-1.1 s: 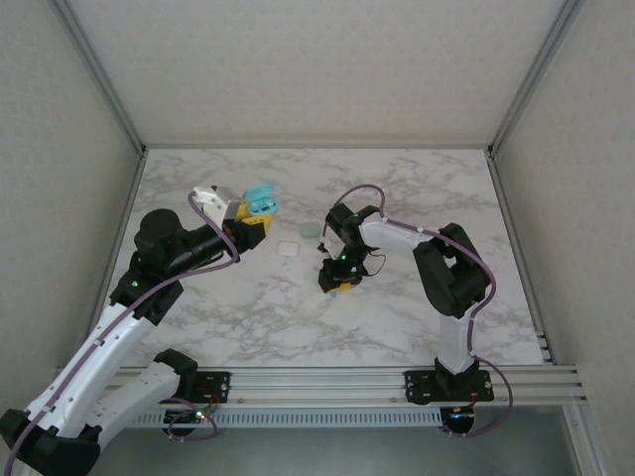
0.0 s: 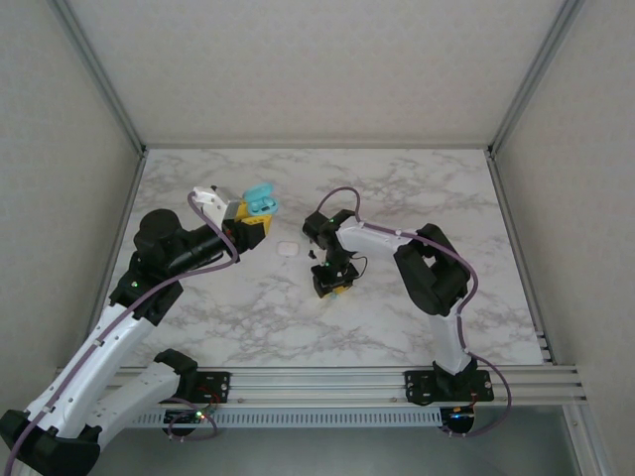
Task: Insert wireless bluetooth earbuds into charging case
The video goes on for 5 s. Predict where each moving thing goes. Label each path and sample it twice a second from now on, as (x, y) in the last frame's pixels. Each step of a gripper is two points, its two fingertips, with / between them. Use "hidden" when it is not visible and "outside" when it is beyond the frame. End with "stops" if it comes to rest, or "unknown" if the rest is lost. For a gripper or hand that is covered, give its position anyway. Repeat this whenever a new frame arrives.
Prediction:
blue earbud charging case: (260, 200) (261, 200) (268, 199) (284, 198) (291, 201) (294, 203) (295, 203) stops
small blue earbud: (333, 295) (335, 291) (326, 266) (302, 218) hidden hidden hidden hidden hidden hidden hidden
robot's left gripper: (259, 205)/(268, 215) (259, 205)/(268, 215) (264, 203)/(273, 212) (284, 201)/(292, 211) (293, 205)/(301, 217) (296, 207)/(303, 219) (295, 205)/(302, 217) (294, 205)/(302, 216) (294, 203)/(302, 215) (295, 203)/(302, 215) (297, 208)/(304, 220)
robot's right gripper: (323, 297)/(333, 294) (328, 296)/(334, 293) (327, 254)/(332, 253) (301, 214)/(305, 214) (292, 202)/(295, 202) (288, 202)/(292, 202) (284, 203)/(288, 204) (284, 203)/(291, 203) (286, 199)/(295, 199) (300, 187)/(311, 186) (297, 181)/(312, 182)

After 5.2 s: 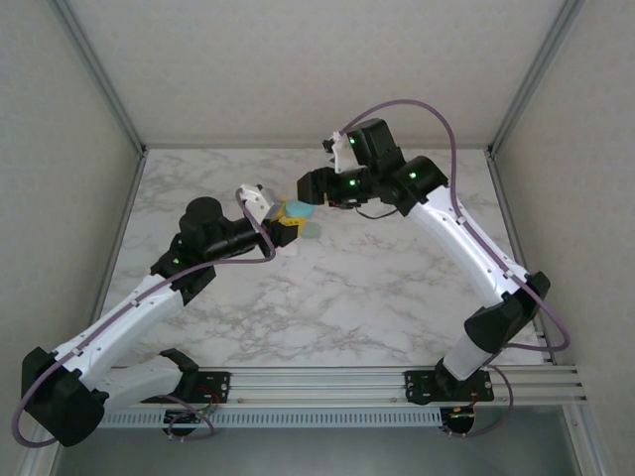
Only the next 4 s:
blue earbud charging case: (299, 208) (299, 206) (299, 208) (324, 230) (328, 249) (325, 266) stops
robot's left gripper: (296, 206)/(304, 218) (297, 202)/(304, 214) (296, 201)/(306, 216) (284, 209)/(302, 233) (254, 199)/(283, 221) (248, 198)/(282, 221) (231, 198)/(268, 213) (171, 233)/(207, 229) (184, 233)/(218, 230)
robot's right gripper: (296, 195)/(313, 197) (293, 201)/(302, 209) (298, 202)/(301, 207) (327, 219)/(332, 224) (323, 258)/(328, 262) (321, 260)/(330, 265) (359, 235)/(392, 240) (409, 244)/(443, 243) (410, 233)/(442, 232)

